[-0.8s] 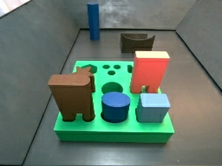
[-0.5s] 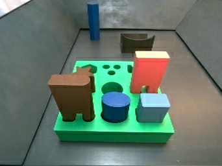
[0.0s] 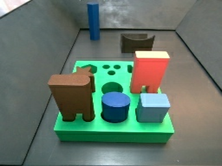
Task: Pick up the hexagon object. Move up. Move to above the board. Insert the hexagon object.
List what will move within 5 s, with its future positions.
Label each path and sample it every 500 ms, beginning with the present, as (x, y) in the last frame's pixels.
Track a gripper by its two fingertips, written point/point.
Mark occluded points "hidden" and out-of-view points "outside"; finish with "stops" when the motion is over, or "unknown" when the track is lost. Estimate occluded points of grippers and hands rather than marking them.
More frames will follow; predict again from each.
blue hexagonal peg: (94, 21) (93, 21) (93, 21) (95, 20) (95, 15) (94, 5) (94, 0) (95, 0) (97, 1) (102, 2) (104, 3)
gripper: (104, 1)/(83, 1) (103, 12)/(83, 12) (98, 12)/(90, 12) (100, 10)/(91, 10) (99, 6)/(91, 7) outside outside outside outside outside outside

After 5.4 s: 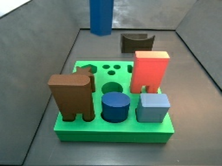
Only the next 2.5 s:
blue hexagonal peg: (101, 5) (95, 19) (87, 34) (83, 40) (80, 46) (76, 53)
green shape-sorting board: (114, 99) (114, 99) (114, 99) (111, 99) (109, 98) (106, 97)
gripper: outside (106, 4)/(88, 3) (96, 21)/(79, 21) (94, 31)/(78, 30) (92, 32)/(76, 31) (84, 45)/(69, 45)

